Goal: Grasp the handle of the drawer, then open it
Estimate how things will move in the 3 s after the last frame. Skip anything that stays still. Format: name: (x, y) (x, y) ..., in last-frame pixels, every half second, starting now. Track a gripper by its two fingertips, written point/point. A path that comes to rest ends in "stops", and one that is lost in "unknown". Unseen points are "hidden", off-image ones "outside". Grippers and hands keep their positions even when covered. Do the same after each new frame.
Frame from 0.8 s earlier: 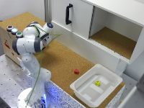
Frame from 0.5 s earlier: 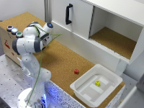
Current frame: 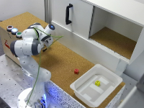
wooden drawer with black handle: (33, 40) (37, 42) (40, 44) (41, 45) stops
gripper: (43, 43)/(42, 41) (47, 45)/(46, 44) (51, 47)/(50, 46) (53, 49)/(52, 47) (54, 50)/(53, 48) (55, 48)/(50, 43) (49, 41)/(44, 36)

